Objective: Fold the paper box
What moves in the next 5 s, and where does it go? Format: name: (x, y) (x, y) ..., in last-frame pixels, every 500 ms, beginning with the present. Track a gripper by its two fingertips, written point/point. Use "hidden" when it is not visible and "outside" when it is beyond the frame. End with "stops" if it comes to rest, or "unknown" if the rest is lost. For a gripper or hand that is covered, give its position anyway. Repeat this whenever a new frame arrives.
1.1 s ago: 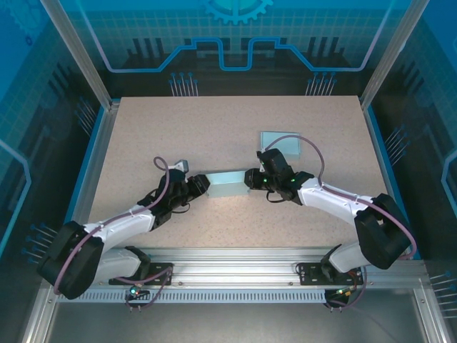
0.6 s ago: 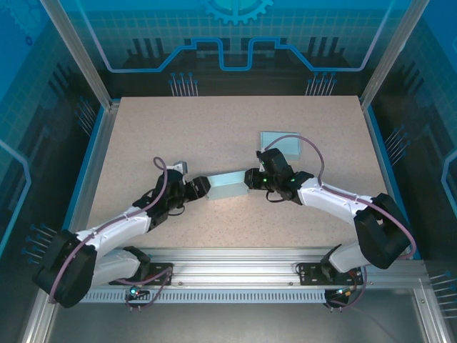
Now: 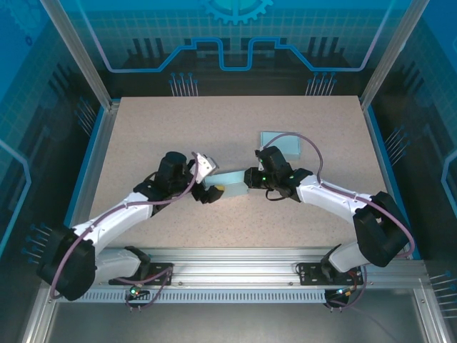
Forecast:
light blue paper box: (226, 184) (227, 184) (227, 181) (225, 169) (227, 154) stops
robot's left gripper: (210, 169)/(223, 187) (219, 169)/(227, 189) (220, 176)/(224, 188) (217, 169)/(220, 179) (222, 152)/(223, 161) (220, 146)/(219, 162) (216, 142)/(218, 166) (177, 138)/(201, 155) (148, 168)/(175, 170) (152, 168)/(177, 170) (147, 162)/(172, 163)
robot's right gripper: (247, 177)/(250, 177) (247, 178)/(251, 178) (248, 178)/(252, 179) (254, 175)/(278, 176) (288, 171)/(314, 175) (292, 173)/(319, 178) (291, 173)/(318, 178) (294, 177)/(323, 175) (304, 179)/(332, 176) (305, 174)/(331, 172) (299, 169)/(324, 166)

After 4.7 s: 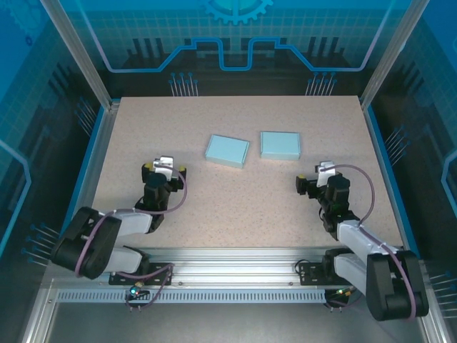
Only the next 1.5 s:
robot's left gripper: (153, 164)/(178, 167) (144, 160)/(168, 159) stops
robot's right gripper: (302, 175)/(327, 173) (297, 168)/(321, 164) (290, 167)/(313, 161) (301, 161)/(326, 160)

